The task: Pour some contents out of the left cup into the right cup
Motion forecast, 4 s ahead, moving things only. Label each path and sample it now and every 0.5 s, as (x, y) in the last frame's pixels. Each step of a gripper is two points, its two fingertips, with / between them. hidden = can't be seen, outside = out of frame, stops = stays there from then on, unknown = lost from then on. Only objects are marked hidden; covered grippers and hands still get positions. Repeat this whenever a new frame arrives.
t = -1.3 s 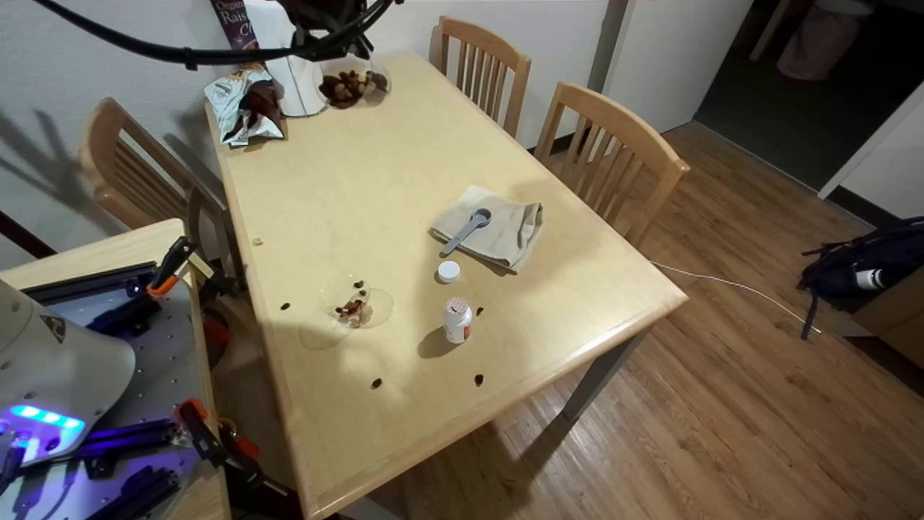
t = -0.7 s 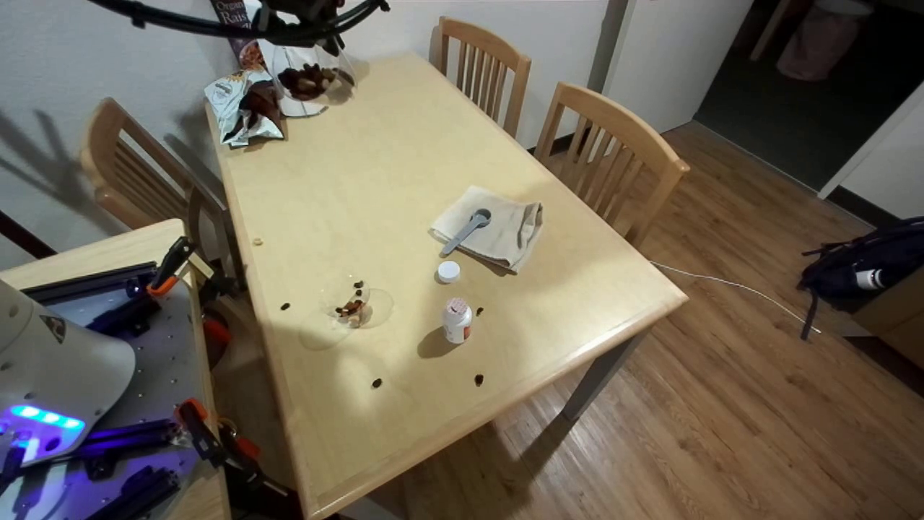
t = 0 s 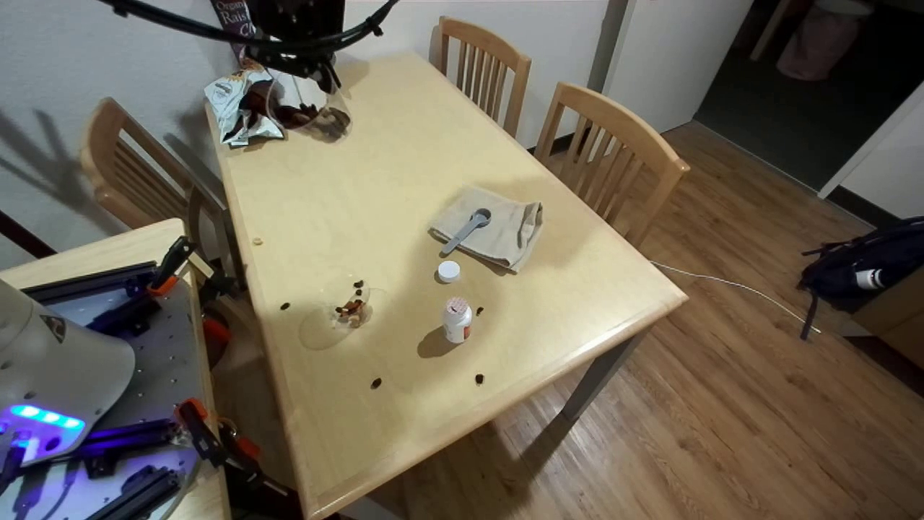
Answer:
clear plastic cup with cereal and raisins: (309, 105) (298, 138) (302, 143) (309, 149) (315, 155) (322, 176) (331, 192) (339, 204) (348, 217)
gripper: (333, 89)/(331, 91) (319, 124)/(317, 125) (321, 128)/(319, 129) (329, 136)/(328, 137) (331, 143)/(330, 144) (331, 163)/(330, 164) (352, 196)/(351, 197) (362, 207)/(362, 208) (356, 210)/(356, 210)

